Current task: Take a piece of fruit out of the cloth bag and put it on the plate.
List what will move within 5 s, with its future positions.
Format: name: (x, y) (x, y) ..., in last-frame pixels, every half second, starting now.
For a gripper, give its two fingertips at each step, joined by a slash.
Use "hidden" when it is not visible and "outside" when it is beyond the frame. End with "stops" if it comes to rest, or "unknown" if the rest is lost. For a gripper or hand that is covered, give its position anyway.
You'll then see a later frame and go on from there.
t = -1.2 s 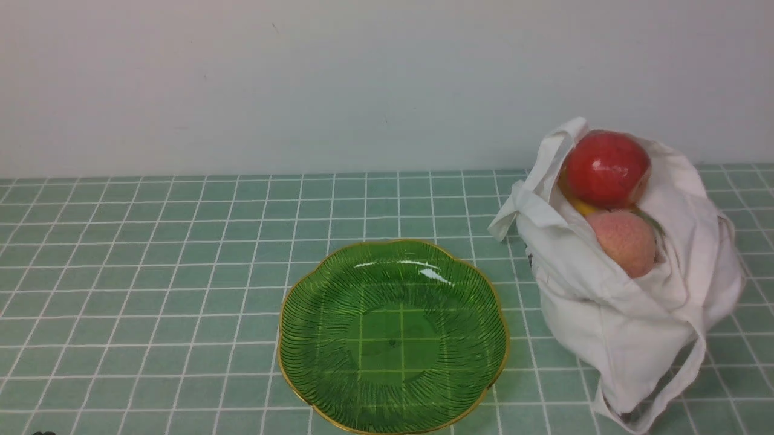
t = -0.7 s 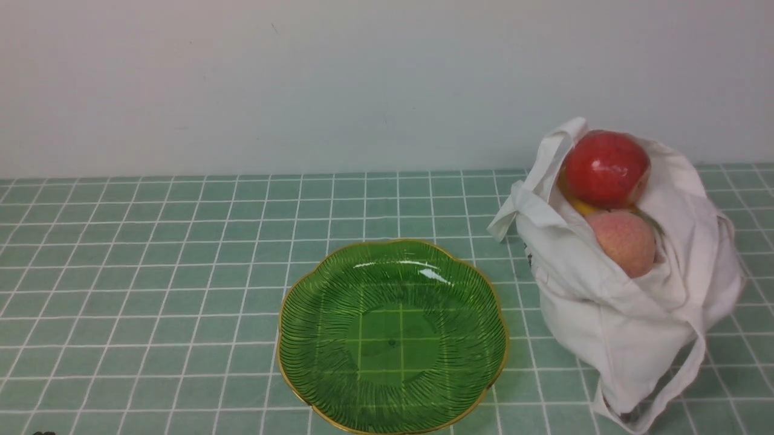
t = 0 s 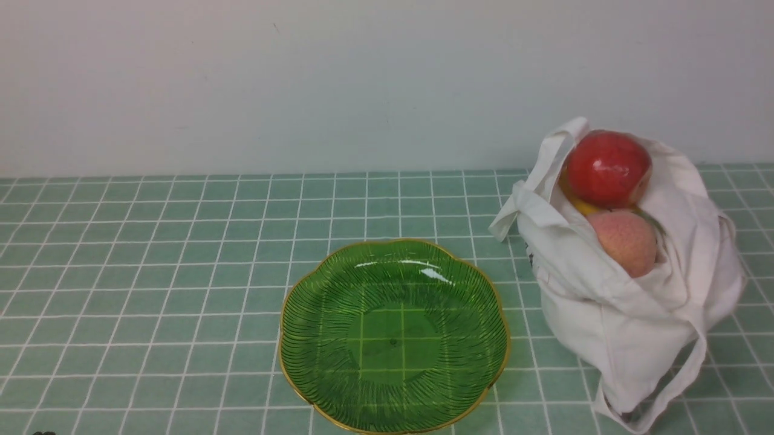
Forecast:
red apple: (607, 169) (607, 169) (607, 169) (607, 169) (607, 169) (607, 169) (614, 168) (622, 166) (572, 185) (434, 234) (398, 303)
robot's right gripper: outside outside outside outside (760, 186)/(761, 186) (635, 137)/(685, 121) (579, 160)/(639, 143) (581, 161)/(634, 150) (606, 108)/(666, 104) (419, 218)/(464, 200) (368, 285)/(419, 268)

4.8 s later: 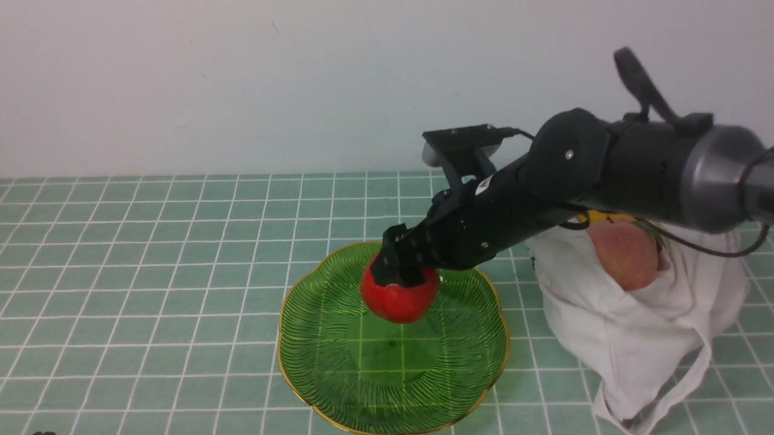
red apple: (400, 288) (397, 314) (400, 306) (407, 299) (401, 310) (399, 312) (402, 304) stops
robot's right gripper: (380, 273)/(425, 258) (366, 271)/(419, 254) (561, 86)/(582, 80) outside outside outside outside outside stops

